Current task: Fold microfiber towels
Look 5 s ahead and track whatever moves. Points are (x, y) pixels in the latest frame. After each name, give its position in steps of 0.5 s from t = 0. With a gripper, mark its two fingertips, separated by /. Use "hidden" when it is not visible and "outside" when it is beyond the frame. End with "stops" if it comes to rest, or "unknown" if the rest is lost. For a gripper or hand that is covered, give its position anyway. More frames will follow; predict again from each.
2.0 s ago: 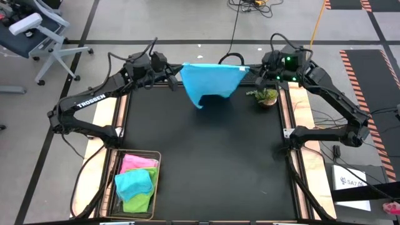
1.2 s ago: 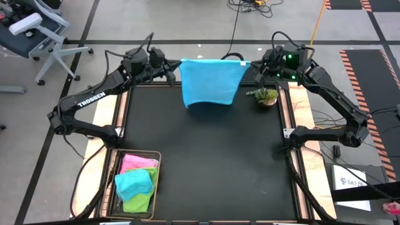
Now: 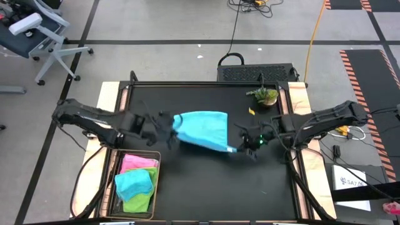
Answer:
light blue microfiber towel: (204, 130) (208, 142) (208, 143) (209, 144) (208, 140) (208, 137) (208, 136) (208, 136) (208, 136) (207, 137) (210, 142)
robot's left gripper: (178, 132)/(178, 132) (187, 164)/(187, 164) (189, 172)/(189, 172) (191, 154)/(191, 154) (181, 137)/(181, 137) (181, 132)/(181, 132) (178, 126)/(180, 127) (178, 123)/(183, 126) (189, 144)/(190, 145) (190, 149)/(190, 149) (189, 148)/(189, 148)
robot's right gripper: (237, 149)/(237, 149) (242, 165)/(242, 165) (246, 175)/(246, 175) (238, 159)/(238, 159) (235, 134)/(235, 134) (234, 120)/(234, 120) (230, 120)/(230, 119) (230, 119)/(231, 116) (230, 143)/(231, 143) (230, 144)/(230, 144) (231, 157)/(231, 157)

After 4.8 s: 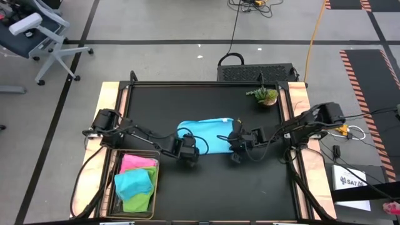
light blue microfiber towel: (207, 137) (214, 150) (216, 152) (216, 153) (216, 153) (218, 152) (220, 148) (220, 148) (220, 148) (220, 148) (219, 141)
robot's left gripper: (189, 148)/(189, 149) (189, 149)/(189, 149) (197, 143)/(198, 143) (200, 131)/(200, 131) (196, 136)/(196, 136) (198, 139)/(198, 140) (200, 138)/(200, 138) stops
robot's right gripper: (230, 149)/(230, 149) (237, 169)/(237, 169) (231, 154)/(231, 154) (229, 137)/(229, 137) (229, 143)/(229, 143) (232, 144)/(232, 144) (226, 137)/(226, 137) (227, 147)/(227, 147) (235, 159)/(235, 159) (243, 159)/(243, 159) (241, 137)/(241, 137)

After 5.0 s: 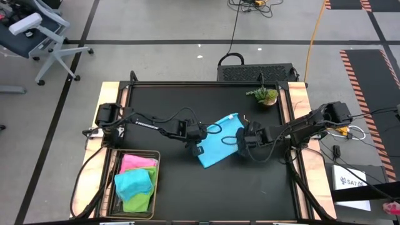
light blue microfiber towel: (219, 141) (219, 141) (219, 141) (226, 161) (232, 154) stops
robot's left gripper: (201, 139)/(201, 139) (188, 124)/(188, 124) (176, 114)/(176, 114) stops
robot's right gripper: (241, 137)/(241, 137) (218, 149)/(218, 149) (211, 156)/(211, 156) (230, 178)/(230, 178) (240, 156)/(240, 156) (249, 138)/(249, 138) (243, 136)/(243, 136) (233, 131)/(233, 131) (239, 147)/(239, 147) (231, 138)/(231, 138) (239, 144)/(239, 144)

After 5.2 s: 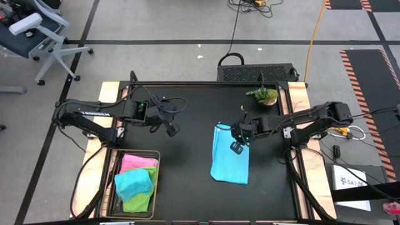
light blue microfiber towel: (230, 154) (228, 154) (227, 153) (226, 153) (226, 153) (225, 152) (223, 150) stops
robot's left gripper: (176, 114)/(176, 114) (176, 113)/(176, 114) (176, 113)/(176, 114) (176, 113)/(176, 114) (181, 116)/(181, 116) (182, 116)/(182, 117) (182, 117)/(183, 117) (197, 117)/(197, 117) (202, 124)/(202, 125) (203, 120)/(203, 120) (202, 118)/(204, 120)
robot's right gripper: (236, 139)/(236, 139) (242, 135)/(242, 135) (232, 133)/(232, 133) (230, 140)/(230, 140) (235, 162)/(235, 162) (235, 168)/(235, 168) (231, 163)/(231, 163) (233, 143)/(233, 143) (231, 127)/(231, 127) (232, 108)/(232, 108) (236, 116)/(238, 113)

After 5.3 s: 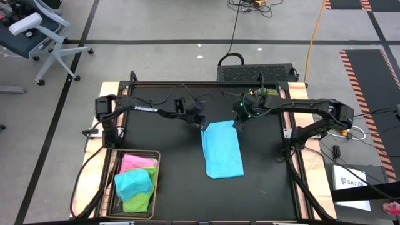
robot's left gripper: (201, 118)/(205, 121) (203, 124)/(207, 127) (203, 125)/(207, 128) (198, 126)/(202, 129) (200, 126)/(204, 129) (199, 127)/(204, 130) (201, 126)/(205, 129) (202, 126)/(206, 129) (204, 124)/(206, 125) (204, 125)/(205, 125) (207, 122)/(207, 122)
robot's right gripper: (233, 120)/(236, 115) (231, 118)/(234, 113) (230, 121)/(233, 117) (231, 122)/(234, 118) (231, 124)/(234, 120) (228, 123)/(232, 119) (227, 124)/(231, 120) (226, 123)/(229, 120) (227, 123)/(228, 121) (228, 120)/(228, 120) (231, 119)/(231, 119)

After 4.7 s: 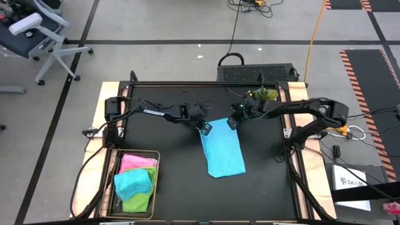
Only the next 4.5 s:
light blue microfiber towel: (223, 148) (223, 149) (223, 150) (223, 156) (224, 162) (227, 166) (227, 167) (227, 169) stops
robot's left gripper: (204, 124)/(204, 124) (206, 122)/(206, 122) (208, 126)/(208, 126) (207, 137)/(207, 137) (208, 150)/(208, 150) (212, 165)/(212, 165) (212, 168)/(212, 168) (209, 174)/(211, 176) (213, 171)/(215, 175) (216, 162)/(219, 165)
robot's right gripper: (228, 118)/(228, 118) (232, 121)/(232, 121) (235, 129)/(235, 129) (236, 141)/(236, 141) (240, 157)/(240, 157) (245, 169)/(245, 169) (243, 178)/(243, 178) (245, 178)/(245, 178) (244, 180)/(245, 176) (243, 171)/(244, 165)

